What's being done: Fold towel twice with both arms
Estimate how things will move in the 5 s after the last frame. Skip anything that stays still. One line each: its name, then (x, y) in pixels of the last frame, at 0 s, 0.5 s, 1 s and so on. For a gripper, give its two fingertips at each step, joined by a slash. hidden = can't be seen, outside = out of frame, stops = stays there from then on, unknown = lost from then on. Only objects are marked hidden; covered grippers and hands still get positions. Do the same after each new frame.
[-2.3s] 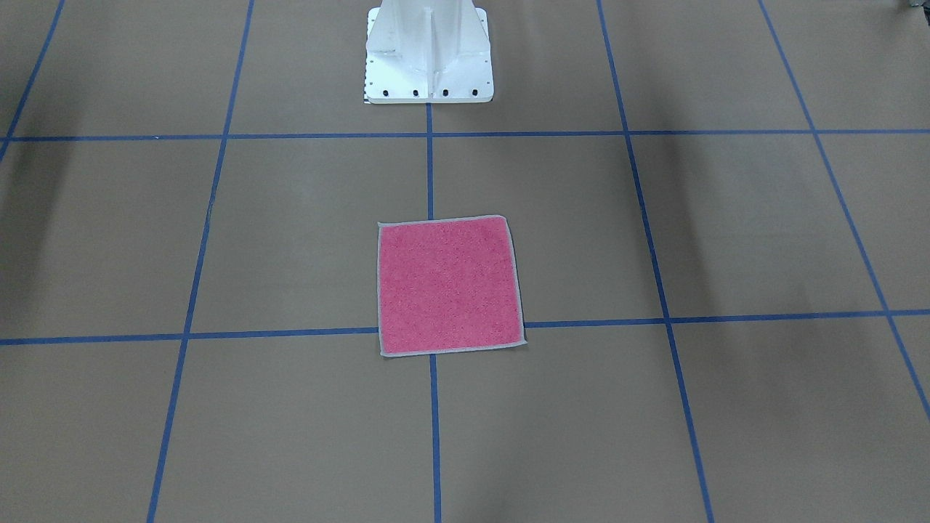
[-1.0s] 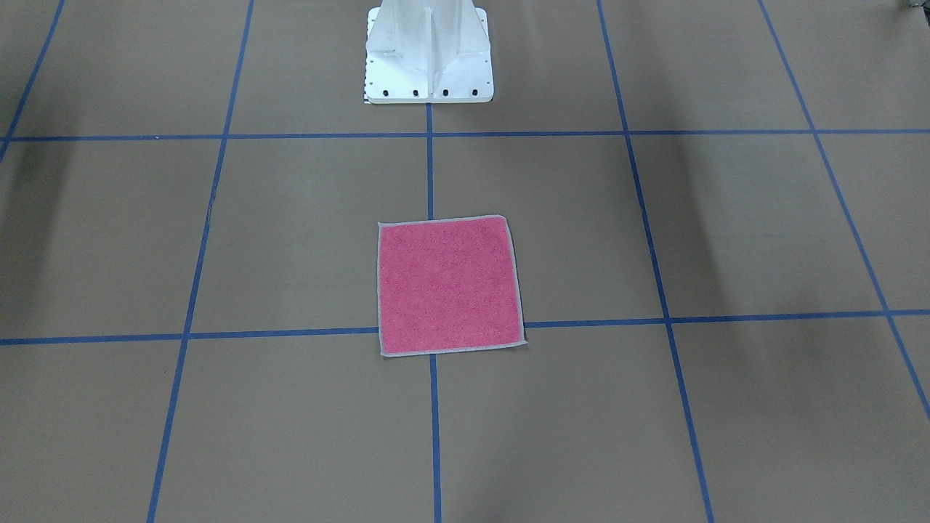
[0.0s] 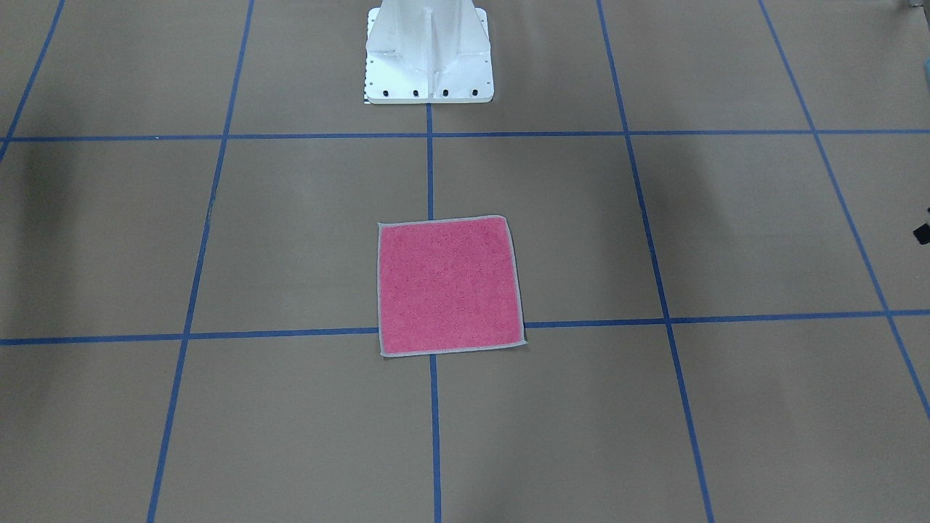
robot's left gripper: outside/(916, 239) (828, 250)/(788, 253) (699, 248)/(662, 254) (595, 214)/(558, 218) (526, 202)/(487, 204) (510, 220)/(471, 224) (506, 220)/(470, 225) (506, 221)/(472, 226) (507, 224)/(475, 229) (502, 226)/(478, 230) (493, 226)/(483, 227)
robot's right gripper: outside outside (60, 273)/(4, 271) (153, 261)/(107, 262) (213, 242)/(170, 247) (240, 236)/(196, 243) stops

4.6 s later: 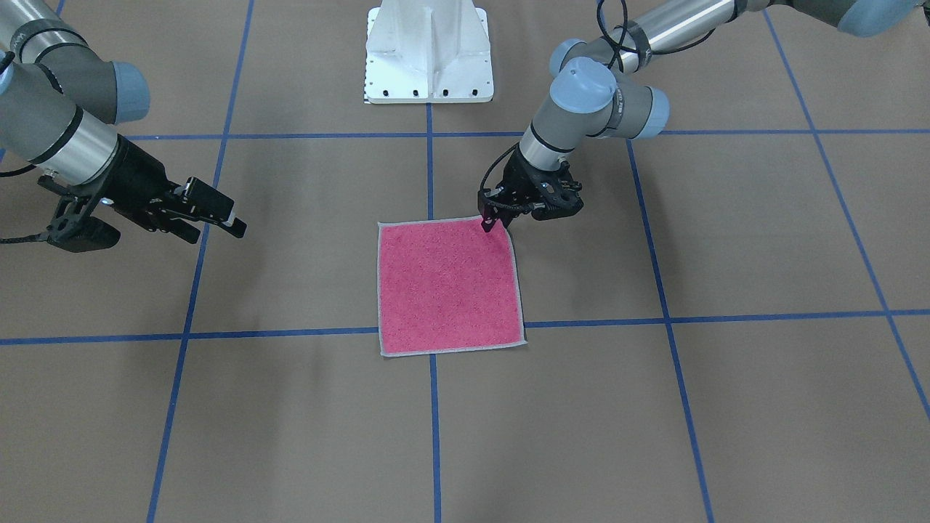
robot's left gripper: (502, 226)/(478, 230) (493, 226)/(482, 227) (486, 226)/(485, 226) stops
robot's right gripper: (245, 236)/(201, 242) (245, 236)/(201, 242) (269, 230)/(225, 238) (334, 220)/(289, 231) (392, 233)/(347, 240) (408, 229)/(365, 235) (409, 235)/(365, 239) (409, 237)/(376, 239) stops

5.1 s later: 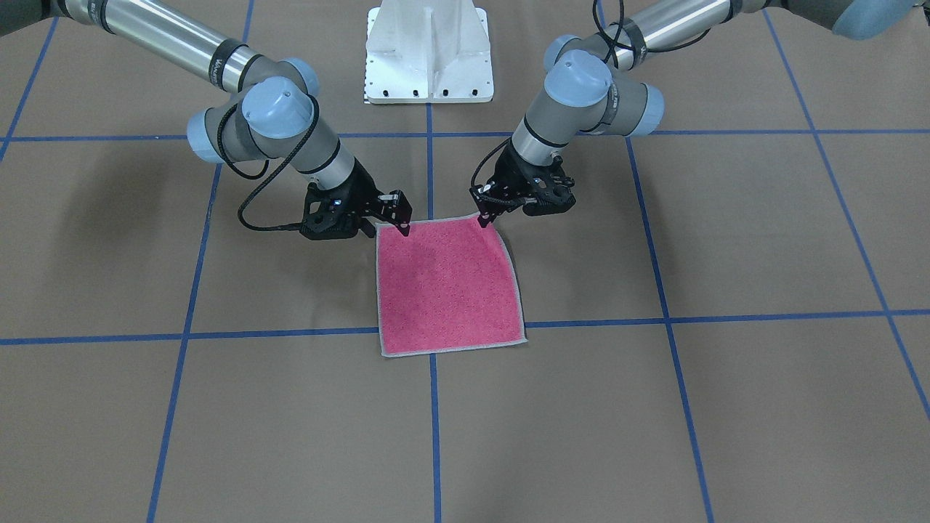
pink and grey towel: (449, 285) (449, 285) (449, 285) (449, 285) (449, 285) (449, 285) (449, 288) (449, 291) (449, 293) (449, 300) (449, 307)
robot's left gripper: (480, 225)/(479, 225) (480, 225)/(479, 225) (480, 225)/(479, 225) (479, 225)/(479, 225) (478, 224)/(477, 224) (476, 221)/(476, 221) (479, 224)/(479, 224) (488, 236)/(487, 236) (491, 247)/(490, 247) (493, 254)/(492, 254) (496, 267)/(495, 268)
robot's right gripper: (408, 235)/(376, 237) (406, 235)/(377, 237) (404, 236)/(378, 237) (393, 237)/(392, 237) (395, 235)/(395, 235) (400, 231)/(400, 231) (397, 236)/(396, 236) (394, 240)/(394, 240) (386, 252)/(386, 252) (386, 271)/(385, 271) (387, 288)/(386, 288)

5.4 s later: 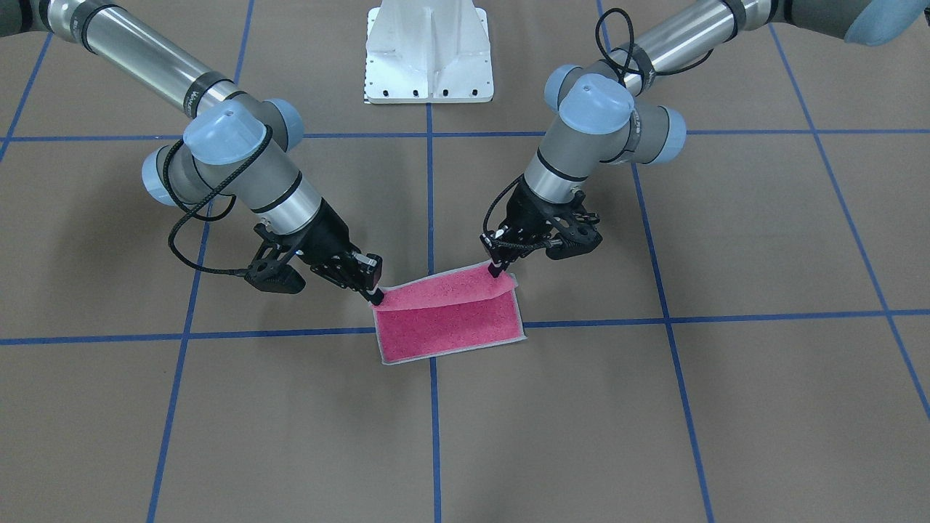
robot's left gripper: (492, 275)/(492, 275) (500, 285)/(499, 285) (496, 297)/(496, 297) (495, 301)/(494, 301) (495, 301)/(495, 302) (497, 302)/(496, 302) (497, 303)/(496, 303) (500, 305)/(499, 305) (502, 306)/(501, 306) (500, 306)/(500, 306) (511, 299)/(484, 309)
robot's right gripper: (381, 303)/(380, 303) (387, 316)/(387, 316) (388, 321)/(388, 321) (391, 324)/(391, 324) (396, 329)/(396, 329) (395, 328)/(395, 328) (392, 329)/(392, 329) (392, 328)/(392, 328) (390, 329)/(390, 329) (390, 329)/(390, 329) (403, 330)/(379, 327)

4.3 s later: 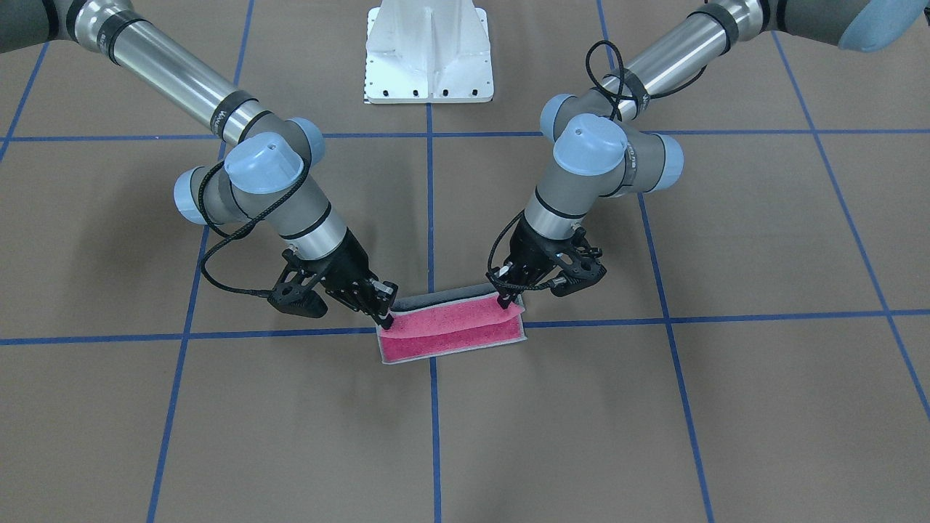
robot's left gripper: (501, 306)/(501, 306) (505, 303)/(492, 308) (520, 297)/(480, 310) (525, 302)/(485, 315) (528, 303)/(487, 318) (533, 306)/(493, 320) (539, 308)/(499, 323) stops
robot's right gripper: (389, 329)/(389, 329) (395, 330)/(388, 328) (411, 328)/(371, 323) (413, 328)/(371, 322) (407, 323)/(366, 317) (396, 314)/(353, 306) (396, 312)/(355, 304) (393, 314)/(361, 308) (394, 318)/(364, 312) (396, 323)/(373, 318) (388, 324)/(381, 322)

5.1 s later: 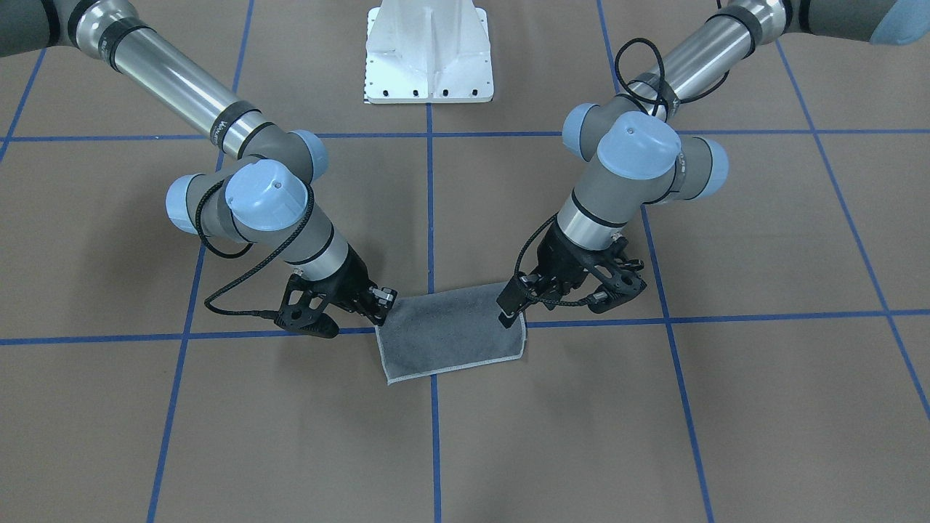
pink and grey towel: (450, 333) (445, 326) (425, 299) (403, 270) (397, 238) (414, 202) (417, 199) stops
robot's left gripper: (544, 309)/(504, 325) (550, 311)/(510, 327) (551, 312)/(512, 328) (555, 313)/(515, 330) (559, 314)/(520, 332) (567, 318)/(528, 335) (566, 316)/(526, 334) (533, 284)/(491, 295) (496, 253)/(450, 248) (484, 248)/(441, 239) (465, 251)/(428, 243)
robot's right gripper: (384, 324)/(383, 324) (381, 310)/(381, 310) (349, 279)/(349, 279) (331, 246)/(331, 246) (379, 180)/(378, 180) (417, 140)/(417, 140) (435, 142)/(409, 144) (408, 185)/(366, 186) (347, 233)/(303, 235) (325, 255)/(281, 257) (320, 264)/(275, 265)

